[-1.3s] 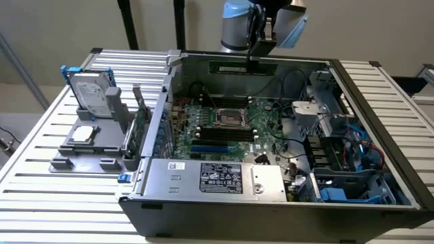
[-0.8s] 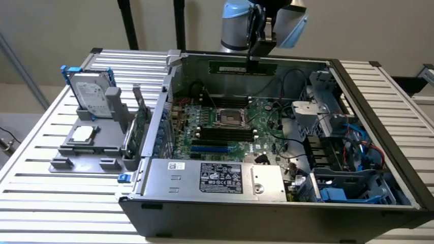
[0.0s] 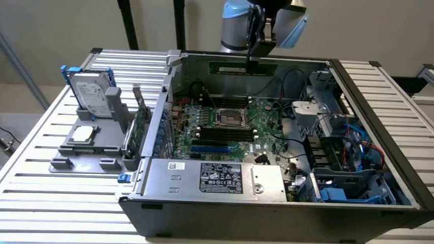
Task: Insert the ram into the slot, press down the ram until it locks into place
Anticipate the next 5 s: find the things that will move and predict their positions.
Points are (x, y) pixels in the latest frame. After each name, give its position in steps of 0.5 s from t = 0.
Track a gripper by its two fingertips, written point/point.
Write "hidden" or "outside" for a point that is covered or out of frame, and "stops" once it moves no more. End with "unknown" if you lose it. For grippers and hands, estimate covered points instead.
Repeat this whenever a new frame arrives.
green RAM stick: (243, 69) (241, 73) (239, 76) (236, 80) (234, 83) (233, 87) (233, 91) (232, 96) (232, 101) (232, 104) (231, 108)
black robot gripper: (252, 73)/(252, 70) (249, 77)/(249, 73) (247, 80)/(247, 77) (245, 84)/(245, 80) (243, 87)/(243, 84) (241, 91)/(241, 88) (241, 95)/(241, 91) (240, 100)/(240, 96) (240, 104)/(240, 101) (239, 108)/(239, 104) (239, 111)/(239, 108)

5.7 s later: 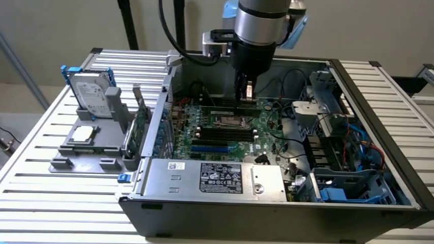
green RAM stick: (230, 113) (230, 116) (229, 119) (229, 121) (229, 124) (229, 127) (228, 128) stops
black robot gripper: (238, 115)/(238, 112) (237, 118)/(237, 115) (237, 121)/(237, 118) (236, 124)/(236, 121) (236, 127)/(236, 123) (236, 129)/(236, 126) (235, 131)/(235, 128) stops

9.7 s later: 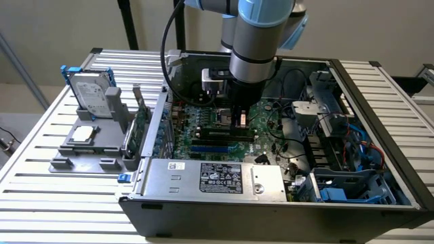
black robot gripper: (234, 136)/(234, 132) (234, 132)/(234, 128) (234, 129)/(234, 124) (233, 128)/(233, 125) (233, 128)/(233, 125) (233, 127)/(233, 125) (232, 128)/(232, 126) (232, 129)/(232, 127) stops

